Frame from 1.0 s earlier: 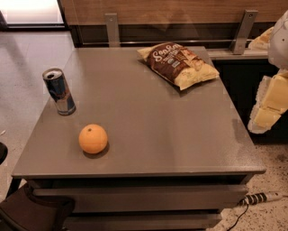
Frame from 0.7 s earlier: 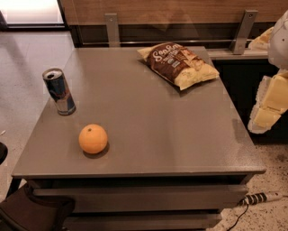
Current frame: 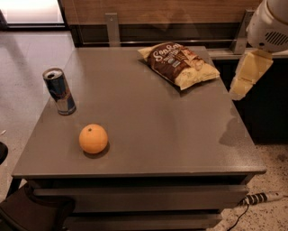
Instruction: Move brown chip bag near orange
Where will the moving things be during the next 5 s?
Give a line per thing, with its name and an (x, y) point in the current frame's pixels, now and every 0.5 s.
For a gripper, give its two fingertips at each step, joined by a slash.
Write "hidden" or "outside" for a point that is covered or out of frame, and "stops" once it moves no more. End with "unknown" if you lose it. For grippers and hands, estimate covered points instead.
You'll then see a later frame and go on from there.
brown chip bag: (179, 65) (179, 65) (179, 65) (179, 65) (179, 65) (178, 64) (176, 64) (174, 64) stops
robot gripper: (235, 97)/(233, 91) (215, 75)/(215, 69) (199, 67)/(202, 60) (192, 66)/(195, 58) (190, 66)/(193, 57) (185, 69)/(189, 58) (175, 75)/(181, 61) (165, 81)/(174, 64) (165, 81)/(171, 67) (166, 79)/(171, 68) (166, 78)/(171, 69)

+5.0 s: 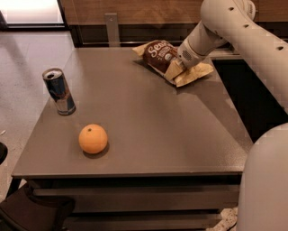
brown chip bag: (173, 62) (173, 62) (173, 62) (181, 54) (188, 46) (197, 38) (206, 36) (207, 43) (199, 59) (177, 77) (166, 85)
robot gripper: (166, 78)/(171, 69) (166, 78)/(171, 69) (166, 78)/(171, 69) (176, 68)/(181, 59) (186, 57)/(190, 48) (197, 47)/(201, 38) (209, 45)/(212, 36) (213, 53)/(216, 43) (207, 72)/(211, 62) (188, 90)/(192, 79) (177, 97)/(182, 86)

